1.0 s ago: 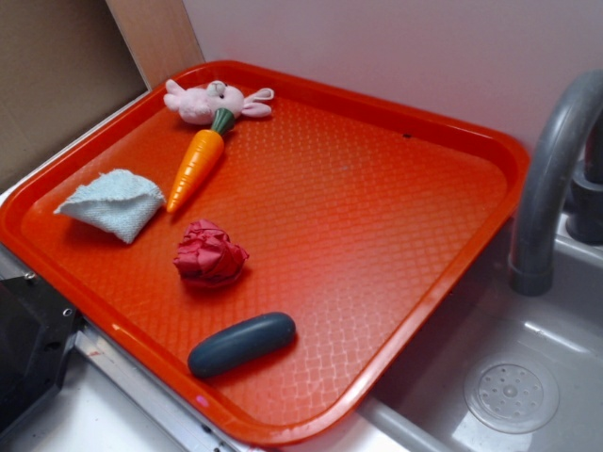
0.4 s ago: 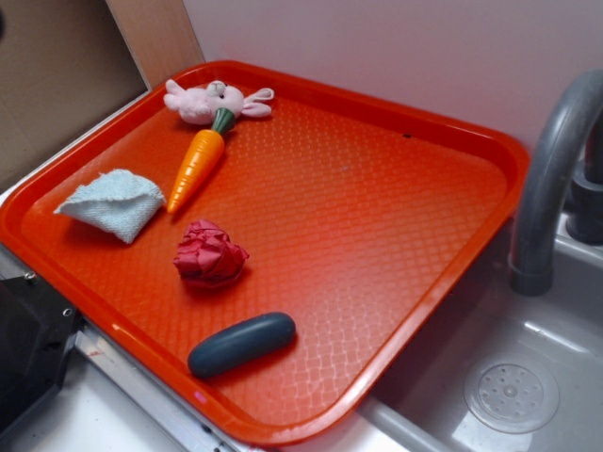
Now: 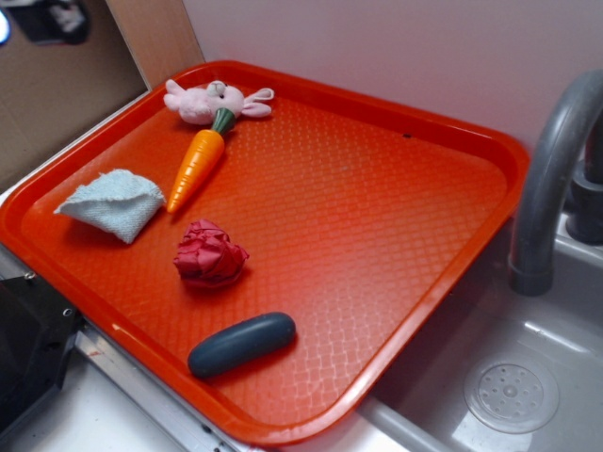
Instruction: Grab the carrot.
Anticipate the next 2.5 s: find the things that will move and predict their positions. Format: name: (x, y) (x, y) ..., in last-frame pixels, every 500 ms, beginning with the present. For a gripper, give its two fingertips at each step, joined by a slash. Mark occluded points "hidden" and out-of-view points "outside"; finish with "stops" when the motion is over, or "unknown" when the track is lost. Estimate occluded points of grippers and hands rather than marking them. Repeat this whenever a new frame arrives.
orange toy carrot: (200, 160) (200, 160) (200, 160) (199, 160) (191, 155) (174, 139)
robot's right gripper: (3, 29)/(68, 24) (82, 51)/(146, 44) (130, 102)/(191, 102) (153, 147)/(213, 151) (179, 153)/(227, 158) (172, 150)/(210, 156)

